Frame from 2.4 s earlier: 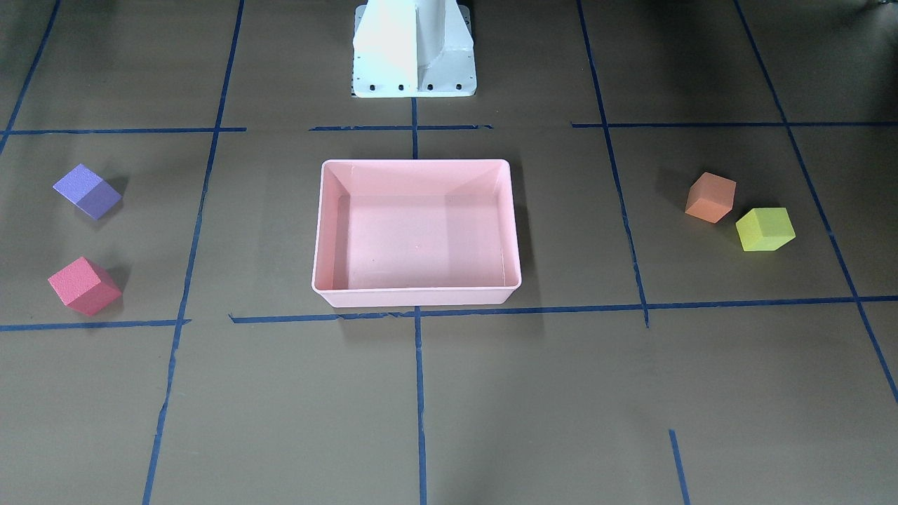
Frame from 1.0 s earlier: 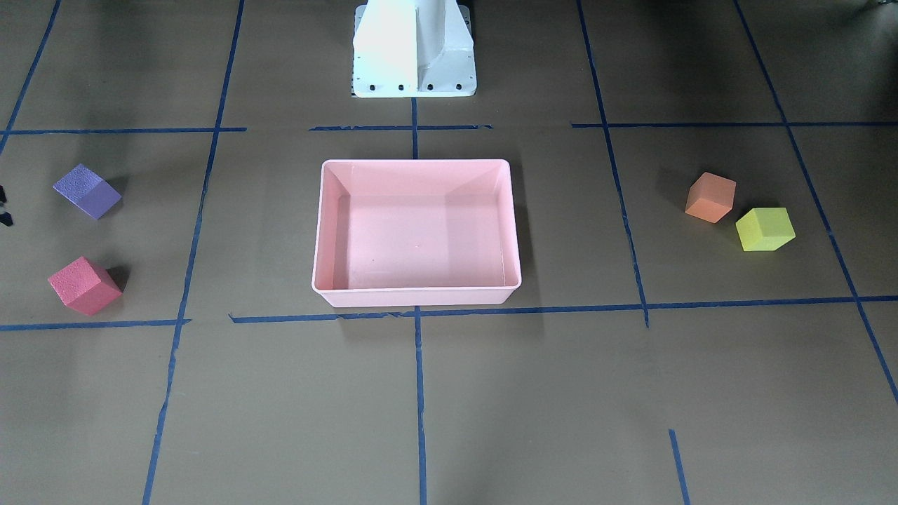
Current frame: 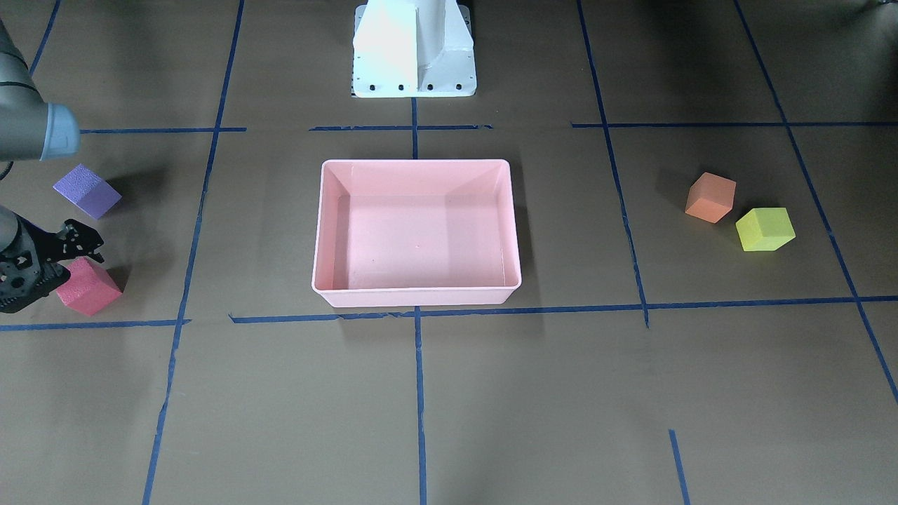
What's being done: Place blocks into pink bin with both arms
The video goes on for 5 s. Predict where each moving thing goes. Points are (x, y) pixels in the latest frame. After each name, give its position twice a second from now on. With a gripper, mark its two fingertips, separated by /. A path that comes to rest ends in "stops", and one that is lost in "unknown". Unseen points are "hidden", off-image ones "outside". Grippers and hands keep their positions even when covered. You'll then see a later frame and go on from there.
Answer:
pinkish-red block: (86, 286) (91, 289) (125, 281) (230, 244) (335, 207) (390, 193) (404, 199) (411, 202) stops
yellow block: (765, 229) (765, 229) (765, 229) (765, 229) (765, 229) (765, 229) (765, 229) (765, 229) (766, 229) (766, 230) (726, 236)
robot's left gripper: outside outside outside outside outside outside/(875, 151) (874, 193)/(822, 181) (814, 220)/(771, 217) (786, 221)/(745, 220) (781, 226)/(747, 227) (768, 235)/(740, 234)
robot's right gripper: (102, 263)/(51, 293) (104, 272)/(68, 294) (129, 271)/(92, 289) (237, 238)/(202, 243) (361, 198)/(328, 195) (422, 179)/(385, 174) (406, 181)/(353, 178) (351, 195)/(293, 196) (333, 201)/(275, 202) stops

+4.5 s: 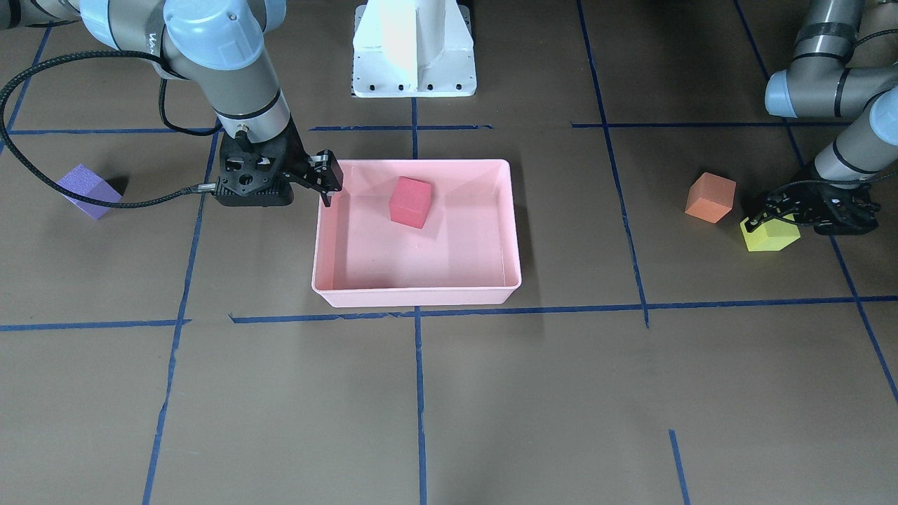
yellow block: (769, 230) (729, 236) (690, 241) (650, 246) (515, 206) (469, 214) (441, 227) stops
purple block: (87, 191) (87, 191) (87, 191) (87, 191) (87, 191) (87, 191) (87, 191) (87, 191) (87, 191) (99, 193) (129, 199)
robot's left gripper: (782, 226)/(746, 226) (770, 234)/(741, 233) (740, 250)/(712, 246) (662, 250)/(631, 246) (521, 207)/(488, 205) (471, 188)/(426, 186) (472, 185)/(419, 183) (472, 185)/(419, 183) (472, 185)/(420, 183) (473, 185)/(420, 183) (489, 186)/(437, 182)
robot's right gripper: (327, 203)/(269, 203) (327, 202)/(269, 203) (301, 198)/(241, 204) (214, 188)/(152, 199) (122, 180)/(57, 199) (77, 178)/(16, 203) (64, 179)/(10, 208) (87, 169)/(41, 200) (97, 171)/(57, 201) (105, 179)/(76, 202) (129, 186)/(99, 203)

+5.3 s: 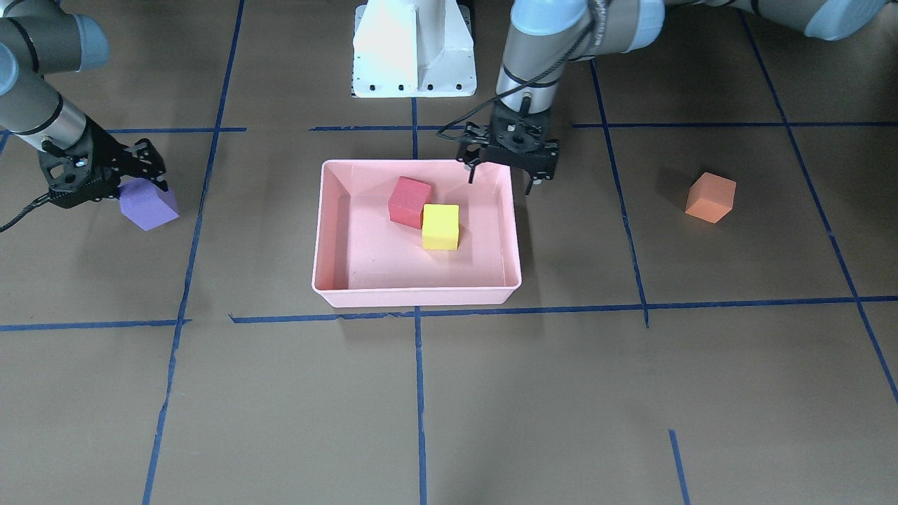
purple block: (147, 203) (229, 207) (310, 212) (367, 221) (355, 248) (349, 261) stops
robot's left gripper: (519, 193)/(468, 183) (606, 211)/(555, 192) (701, 206)/(650, 183) (733, 195)/(684, 174) (745, 196)/(698, 180) (732, 198)/(687, 182) (732, 198)/(687, 183) (733, 199)/(688, 184) (734, 198)/(688, 183) (734, 202)/(689, 188) (732, 205)/(688, 192)
robot's right gripper: (164, 190)/(133, 203) (251, 188)/(217, 194) (347, 169)/(310, 169) (396, 179)/(343, 173) (385, 173)/(331, 168) (377, 173)/(324, 167) (376, 173)/(322, 167) (371, 174)/(318, 167) stops

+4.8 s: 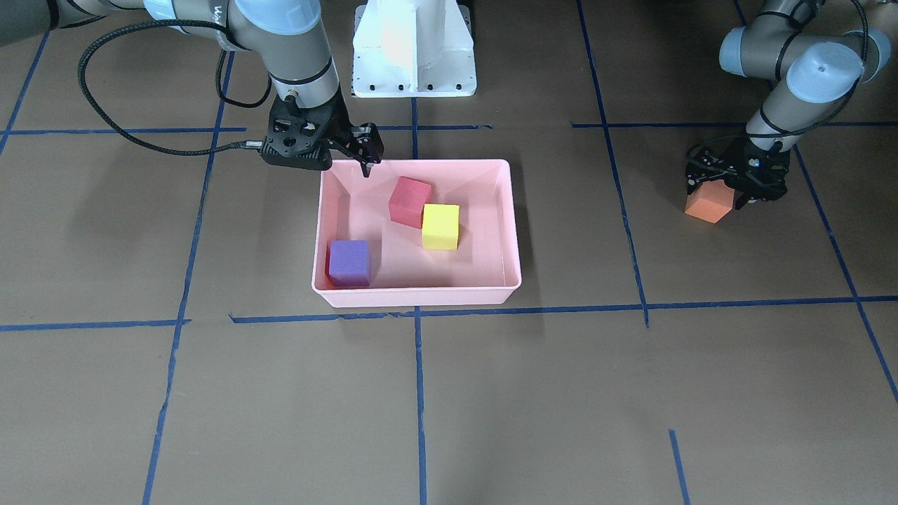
orange block: (710, 198) (707, 196) (688, 191) (624, 178) (565, 164) (525, 181) (487, 201) (480, 205) stops
robot's left gripper: (733, 204)/(688, 191) (722, 205)/(692, 195) (708, 195)/(681, 187) (643, 181)/(610, 176) (534, 160)/(501, 158) (506, 163)/(454, 159) (592, 173)/(534, 161) (754, 188)/(690, 171) outside/(867, 158) outside/(893, 125) outside/(886, 115)
robot's right gripper: (367, 174)/(314, 167) (367, 171)/(314, 165) (352, 170)/(296, 168) (270, 192)/(209, 197) (148, 204)/(80, 219) (79, 197)/(8, 216) outside outside outside stops

